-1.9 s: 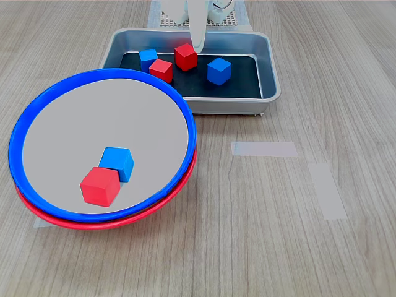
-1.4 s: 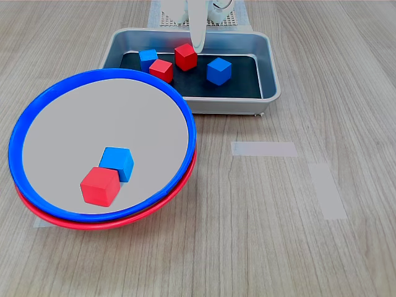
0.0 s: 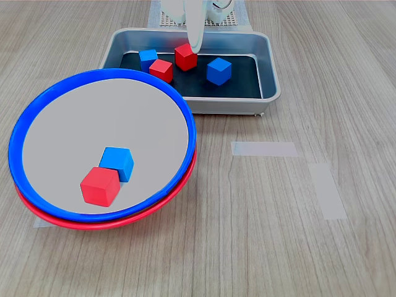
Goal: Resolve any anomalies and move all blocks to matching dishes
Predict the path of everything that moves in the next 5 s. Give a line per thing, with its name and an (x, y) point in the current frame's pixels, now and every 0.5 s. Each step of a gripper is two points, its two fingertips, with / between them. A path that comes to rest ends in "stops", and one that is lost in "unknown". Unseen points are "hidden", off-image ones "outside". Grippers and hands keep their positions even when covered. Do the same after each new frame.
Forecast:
blue-rimmed dish: (102, 145) (102, 145) (102, 146) (101, 147) (102, 149) (104, 145) (120, 137) (189, 150) (280, 183) (304, 201) (300, 196)
red cube: (100, 186) (100, 186) (100, 187) (100, 188) (104, 190) (112, 188) (134, 186) (202, 198) (290, 226) (314, 241) (309, 235)
blue cube: (116, 165) (116, 165) (116, 165) (116, 165) (117, 166) (121, 162) (139, 156) (200, 166) (278, 195) (301, 211) (297, 207)
white robot gripper: (196, 52)/(194, 48) (156, 24)/(157, 15) (137, 52)/(136, 52) (118, 80)/(115, 88) (113, 80)/(110, 88) (106, 72)/(102, 80) (111, 57)/(107, 65) (161, 65)/(161, 73) (224, 100)/(231, 109) (240, 126)/(254, 135) (238, 125)/(252, 132)

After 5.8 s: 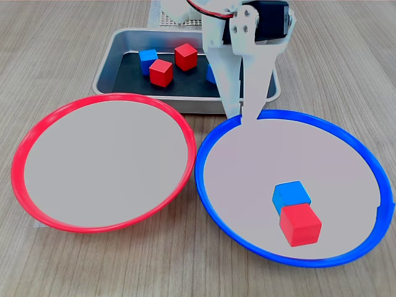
red cube: (300, 225) (300, 225) (300, 225) (300, 225) (300, 225) (300, 225) (300, 225) (300, 225) (281, 212) (186, 146) (129, 135)
blue cube: (291, 199) (291, 199) (291, 199) (291, 199) (291, 199) (291, 199) (291, 199) (291, 199) (291, 197) (287, 191) (285, 187)
blue cube: (219, 71) (219, 71) (219, 71) (227, 84) (248, 118) (269, 151) (282, 171) (284, 171) (284, 170) (282, 165) (280, 163)
white robot gripper: (235, 122)/(248, 128) (229, 73)/(243, 76) (211, 55)/(239, 60) (205, 67)/(246, 76) (226, 104)/(270, 110) (247, 140)/(293, 145) (264, 180)/(322, 181) (274, 220)/(347, 213) (254, 217)/(303, 208) (164, 146)/(205, 155) (96, 114)/(134, 131)

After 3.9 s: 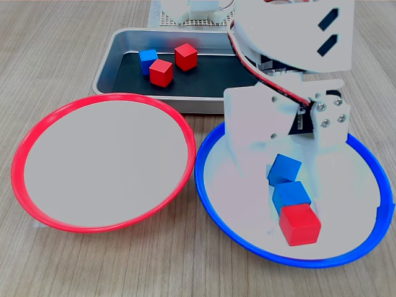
red cube: (300, 225) (205, 159) (129, 121) (128, 178) (126, 187) (126, 187) (126, 187) (126, 187) (124, 190) (120, 194) (120, 194)
blue cube: (291, 199) (288, 192) (285, 187) stops
blue cube: (284, 171) (282, 166) (280, 163) stops
red cube: (161, 73) hidden hidden (161, 73) (161, 73) (162, 74) (160, 73) (141, 88) (114, 135) (120, 168) (120, 168)
white robot gripper: (272, 231)/(322, 219) (182, 161)/(224, 165) (103, 109)/(140, 127) (81, 112)/(121, 127) (112, 50)/(151, 62) (141, 71)/(177, 78) (149, 77)/(173, 83) (131, 90)/(150, 103) (102, 116)/(121, 135) (109, 80)/(133, 96) (131, 42)/(148, 56)

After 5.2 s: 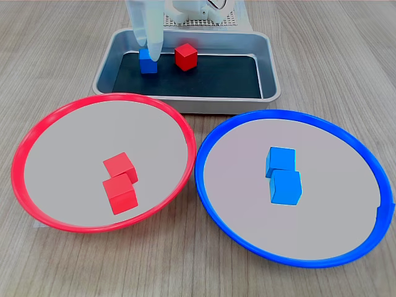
blue cube: (148, 61) (148, 61) (187, 74) (251, 163) (289, 217) (293, 217) stops
red cube: (186, 57) (186, 57) (186, 57) (186, 57) (186, 57) (186, 57) (186, 57) (186, 57) (182, 65) (144, 99) (131, 152)
white robot gripper: (142, 45)/(155, 60) (145, 59)/(155, 71) (181, 70)/(196, 87) (222, 128)/(254, 150) (197, 105)/(234, 122) (151, 58)/(187, 62) (175, 53)/(209, 51) (170, 61)/(199, 61) (171, 65)/(195, 71) (142, 94)/(149, 108) (134, 125)/(139, 147)

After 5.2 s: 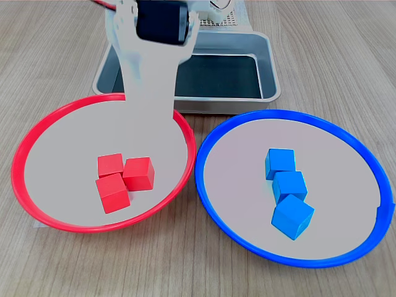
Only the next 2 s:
white robot gripper: (141, 134)/(152, 158) (179, 51)/(194, 65) (192, 35)/(198, 36) (192, 50)/(189, 45) (192, 52)/(189, 47)

